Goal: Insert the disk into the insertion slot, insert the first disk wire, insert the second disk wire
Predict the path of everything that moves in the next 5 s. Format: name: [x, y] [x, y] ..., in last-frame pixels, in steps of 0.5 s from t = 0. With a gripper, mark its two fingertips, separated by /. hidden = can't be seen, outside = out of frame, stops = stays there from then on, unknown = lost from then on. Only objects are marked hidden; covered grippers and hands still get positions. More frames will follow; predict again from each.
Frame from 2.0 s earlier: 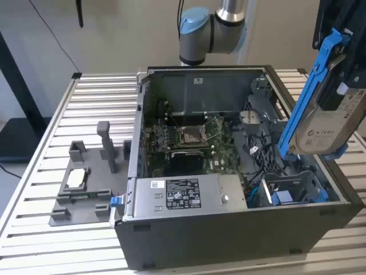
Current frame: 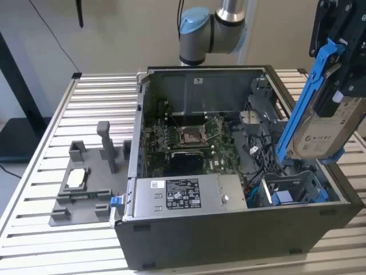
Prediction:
hard disk in blue caddy: [330, 111] [327, 116] [324, 121] [322, 126] [320, 130] [318, 135] [315, 139] [313, 143] [312, 147] [311, 148] [309, 150]
black two-finger gripper: [324, 115]/[320, 107] [321, 120]/[317, 113] [318, 126]/[315, 118] [316, 130]/[313, 123] [314, 134]/[311, 127] [313, 139]/[309, 131] [311, 143]/[308, 135] [309, 147]/[306, 139] [308, 150]/[305, 142] [308, 151]/[304, 144] [306, 152]/[302, 145]

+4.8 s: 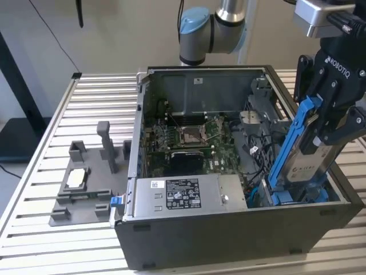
hard disk in blue caddy: [310, 150] [308, 150] [306, 151] [305, 155] [303, 158] [302, 161] [300, 164] [298, 167] [297, 168] [297, 168] [288, 195]
black two-finger gripper: [307, 152]/[303, 145] [305, 152]/[301, 145] [303, 154]/[300, 146] [301, 157]/[298, 149] [300, 160]/[297, 153] [298, 163]/[295, 156] [297, 166]/[294, 159] [295, 169]/[292, 162] [294, 171]/[291, 163] [294, 171]/[291, 163] [297, 175]/[287, 154]

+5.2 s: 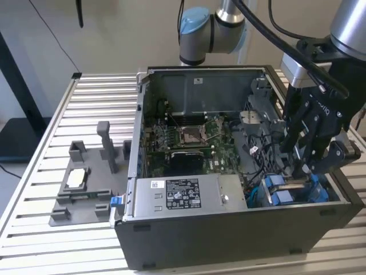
black two-finger gripper: [298, 177]/[285, 151] [299, 176]/[286, 150] [300, 172]/[287, 146] [303, 164]/[290, 138] [307, 161]/[292, 136] [311, 159]/[295, 135] [311, 158]/[295, 134] stops

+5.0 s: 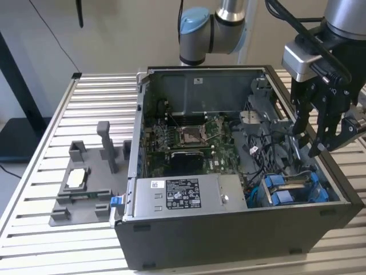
black two-finger gripper: [312, 156]/[297, 132] [310, 153]/[300, 139] [309, 152]/[301, 143] [307, 151]/[302, 144] [306, 150]/[302, 144] [306, 151]/[302, 144] [306, 151]/[301, 143] [307, 152]/[301, 143] [308, 153]/[300, 143] [305, 151]/[301, 144] [305, 151]/[301, 144]

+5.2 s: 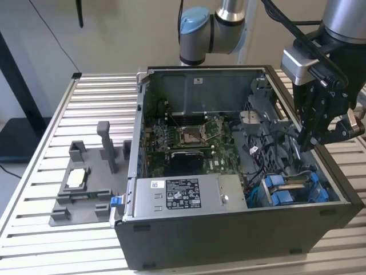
black two-finger gripper: [305, 151]/[301, 144] [303, 152]/[300, 146] [302, 154]/[299, 147] [302, 155]/[298, 149] [301, 157]/[298, 151] [301, 158]/[297, 152] [300, 158]/[296, 152] [299, 158]/[295, 152] [298, 158]/[295, 152] [299, 160]/[296, 153] [300, 162]/[297, 155]

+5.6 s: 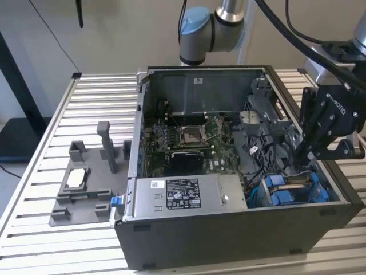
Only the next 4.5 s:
black two-finger gripper: [301, 164]/[298, 158] [302, 165]/[299, 159] [302, 167]/[299, 161] [301, 168]/[298, 162] [301, 168]/[298, 162] [302, 170]/[298, 164] [302, 173]/[299, 167] [301, 175]/[298, 169] stops

